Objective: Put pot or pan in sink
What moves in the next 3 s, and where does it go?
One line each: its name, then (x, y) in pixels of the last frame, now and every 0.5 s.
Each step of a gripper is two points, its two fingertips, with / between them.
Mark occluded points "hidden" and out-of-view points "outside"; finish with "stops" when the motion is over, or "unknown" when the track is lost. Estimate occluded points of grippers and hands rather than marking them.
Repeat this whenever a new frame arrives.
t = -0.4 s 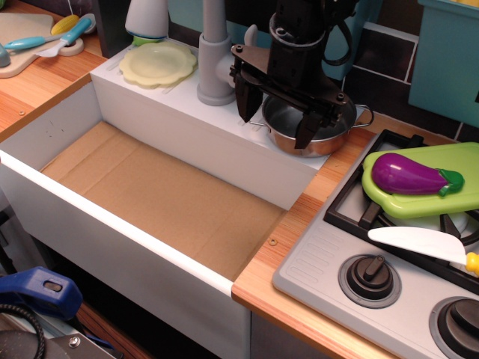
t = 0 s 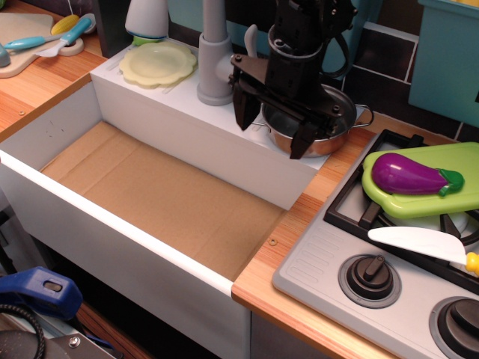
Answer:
small steel pot: (309, 120) (306, 120) (302, 119) (299, 119) (271, 120) (234, 132) (207, 152)
black robot gripper: (243, 130)/(294, 159) (253, 132)/(292, 162) (263, 133)/(290, 165) (273, 135)/(289, 168) (278, 154)/(284, 167) (262, 170)/(268, 178) (239, 188)/(245, 196)

